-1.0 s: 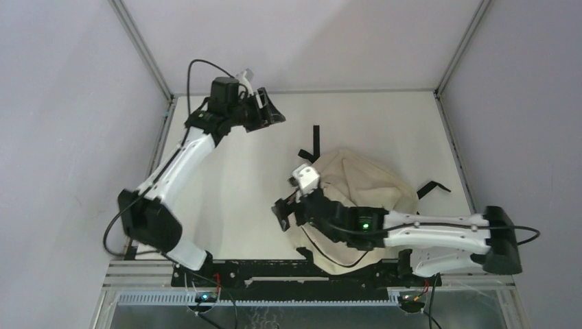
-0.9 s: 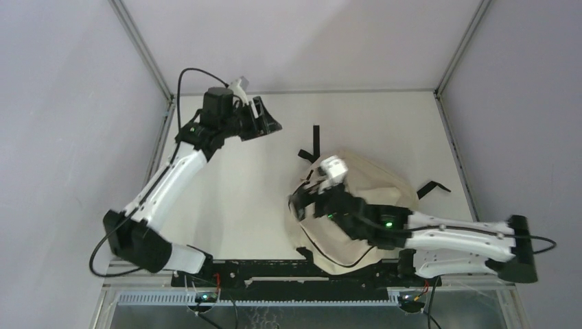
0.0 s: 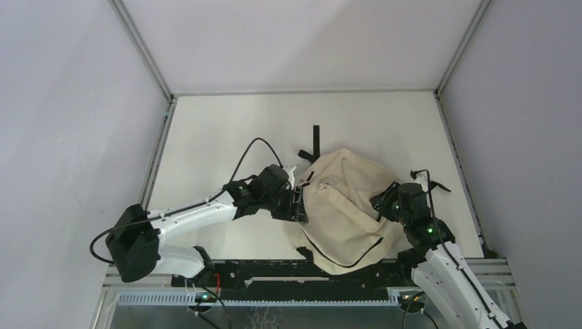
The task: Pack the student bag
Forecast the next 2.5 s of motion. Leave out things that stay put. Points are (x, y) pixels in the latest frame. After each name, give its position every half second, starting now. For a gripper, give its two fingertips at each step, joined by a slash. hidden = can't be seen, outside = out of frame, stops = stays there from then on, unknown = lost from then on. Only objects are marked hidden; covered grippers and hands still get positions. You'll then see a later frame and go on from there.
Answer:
beige backpack: (349, 208) (329, 193) (322, 185) (321, 185) (317, 183) (314, 182)
robot's left gripper: (296, 218)/(307, 219) (275, 174)/(283, 171) (280, 174)/(298, 175) (283, 200)/(298, 201) (276, 191)/(278, 191) (229, 171)/(240, 169)
robot's right gripper: (371, 199)/(378, 204) (366, 200)/(376, 207) (341, 202)/(348, 205) (335, 196)/(342, 201) (320, 197)/(325, 199) (393, 165)/(410, 178)

